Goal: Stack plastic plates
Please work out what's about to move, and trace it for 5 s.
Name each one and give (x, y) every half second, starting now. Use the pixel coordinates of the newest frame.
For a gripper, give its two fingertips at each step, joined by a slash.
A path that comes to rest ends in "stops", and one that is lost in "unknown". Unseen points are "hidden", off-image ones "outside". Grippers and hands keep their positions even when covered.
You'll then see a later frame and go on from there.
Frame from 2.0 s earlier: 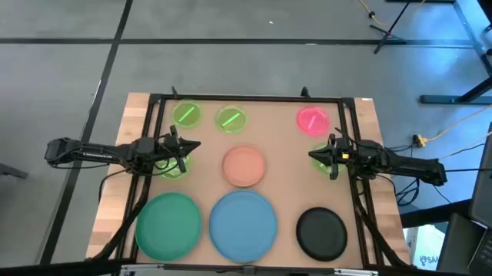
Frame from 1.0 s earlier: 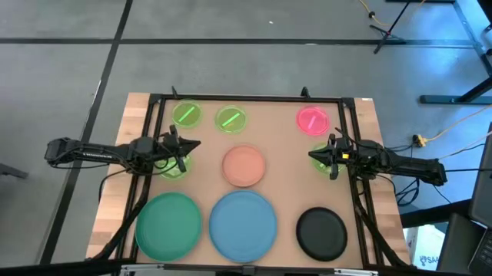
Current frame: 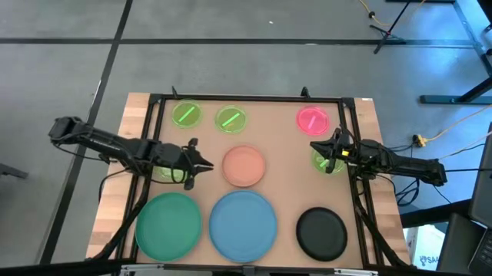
large teal green plate: (168, 227) (168, 227) (168, 227) (169, 228) (179, 236) (203, 228) (227, 220) (234, 223) (240, 226) stops
robot's left gripper: (214, 166)/(214, 169) (197, 184)/(196, 191) (190, 193)/(189, 200) (188, 196)/(187, 202) (185, 203)/(185, 203) (187, 205)/(187, 205) (221, 180)/(221, 181) (233, 188)/(233, 189) (233, 188)/(234, 191) (236, 184)/(236, 191) (227, 176)/(226, 183)
robot's right gripper: (311, 144)/(311, 144) (310, 151)/(310, 142) (305, 152)/(305, 143) (303, 153)/(302, 144) (302, 150)/(303, 140) stops

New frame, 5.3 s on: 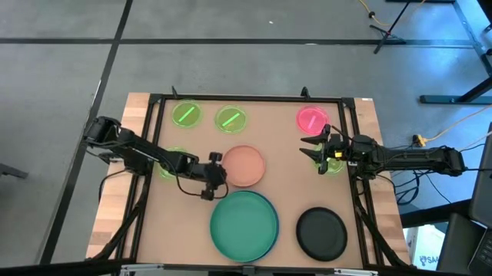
black plate: (321, 234) (321, 234) (321, 234) (321, 234) (321, 234) (322, 233) (323, 228) (318, 230) (314, 225) (310, 224) (289, 224)
robot's left gripper: (227, 175)/(226, 182) (230, 176)/(229, 183) (235, 176)/(234, 183) (234, 185)/(234, 192) (227, 208)/(226, 216) (228, 205)/(228, 213) (231, 199)/(230, 207) stops
robot's right gripper: (300, 148)/(301, 140) (300, 144)/(302, 136) (300, 146)/(302, 138) (293, 168)/(293, 159) (300, 194)/(300, 184) (316, 206)/(316, 197) (314, 207)/(314, 200) (311, 207)/(311, 205) (308, 204)/(309, 197) (308, 200)/(308, 199) (296, 201)/(296, 201)

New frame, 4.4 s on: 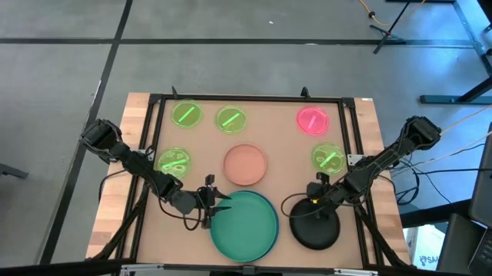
black plate: (314, 224) (293, 224) (272, 224) (256, 227) (246, 228) stops
salmon pink plate: (244, 164) (244, 164) (244, 164) (244, 164) (244, 164) (245, 164) (252, 158) (254, 169) (251, 193) (248, 207) (247, 215)
robot's left gripper: (231, 199)/(231, 207) (231, 200)/(231, 208) (231, 200)/(231, 208) (231, 200)/(231, 207) (231, 200)/(231, 208) (231, 200)/(231, 208) (231, 200)/(231, 208) (231, 198)/(231, 206) (228, 189)/(229, 197) (229, 183)/(230, 191) (229, 184)/(230, 192)
robot's right gripper: (307, 201)/(308, 197) (300, 201)/(300, 201) (273, 197)/(273, 197) (258, 204)/(258, 199) (264, 189)/(263, 180) (262, 180)/(261, 175) (260, 176)/(260, 176) (259, 186)/(259, 186) (262, 217)/(262, 217) (261, 226)/(261, 226) (262, 232)/(258, 226)

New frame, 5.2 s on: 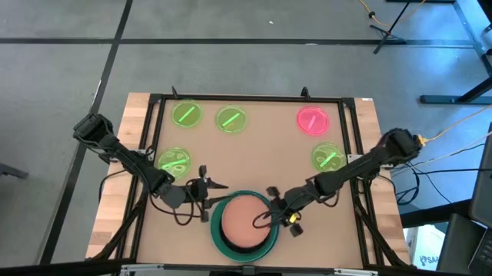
small translucent green plate: (328, 159) (328, 159) (328, 159) (327, 157) (304, 167) (266, 186) (257, 203) (248, 220) (244, 228) stops
robot's left gripper: (229, 188)/(229, 196) (230, 190)/(230, 198) (230, 190)/(231, 198) (230, 190)/(231, 198) (231, 189)/(231, 197) (231, 189)/(231, 197) (230, 189)/(231, 197) (231, 189)/(232, 197) (208, 181)/(210, 187) (186, 175)/(189, 181) (180, 170)/(183, 175)
robot's right gripper: (268, 227)/(264, 219) (290, 186)/(291, 179) (310, 173)/(314, 168) (315, 168)/(318, 165) (303, 170)/(303, 170) (272, 199)/(272, 199) (262, 238)/(262, 238) (260, 240)/(257, 234) (273, 225)/(268, 213) (274, 211)/(273, 200) (273, 209)/(272, 197)

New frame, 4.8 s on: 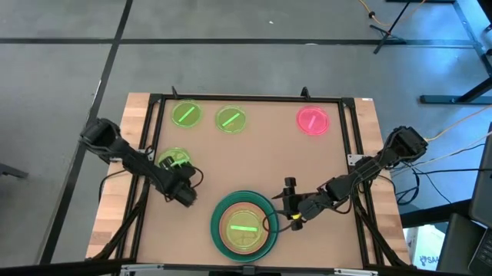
small translucent green plate: (175, 163) (176, 161) (202, 176) (236, 220) (240, 226) stops
small translucent pink plate: (313, 120) (313, 120) (313, 120) (313, 120) (313, 120) (313, 120) (313, 120) (313, 120) (313, 120) (307, 121) (280, 143)
robot's left gripper: (182, 171)/(186, 176) (180, 171)/(181, 172) (200, 183)/(200, 183) (223, 237)/(223, 237) (229, 236)/(228, 238) (226, 233)/(224, 238) (219, 220)/(217, 225) (217, 197)/(217, 202) stops
robot's right gripper: (274, 210)/(272, 199) (273, 208)/(272, 196) (273, 207)/(272, 196) (273, 207)/(272, 196) (273, 207)/(272, 196) (276, 206)/(275, 194) (288, 170)/(292, 160) (296, 140)/(303, 133) (298, 130)/(304, 124) (301, 127)/(301, 127) (277, 151)/(277, 150)

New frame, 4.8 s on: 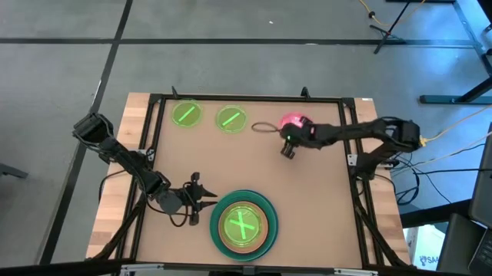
small translucent pink plate: (294, 126) (258, 169) (245, 211) (240, 222) stops
small translucent green plate: (231, 120) (231, 120) (231, 120) (231, 120) (231, 120) (231, 120) (231, 120) (231, 119) (231, 119) (235, 124) (239, 146)
robot's left gripper: (218, 197)/(218, 202) (218, 197)/(218, 202) (218, 197)/(218, 202) (218, 197)/(218, 203) (221, 193)/(221, 198) (234, 167)/(234, 172) (222, 127)/(225, 135) (227, 127)/(228, 135) (228, 129)/(229, 133) (231, 134)/(231, 134) (235, 159)/(235, 159)
robot's right gripper: (289, 136)/(289, 136) (265, 181)/(265, 181) (260, 223)/(260, 223) (253, 233)/(253, 232) (257, 235)/(253, 228) (267, 215)/(265, 206) (270, 212)/(267, 204) (268, 208)/(267, 200) (268, 208)/(267, 199) (267, 207)/(266, 199) (272, 206)/(270, 197)

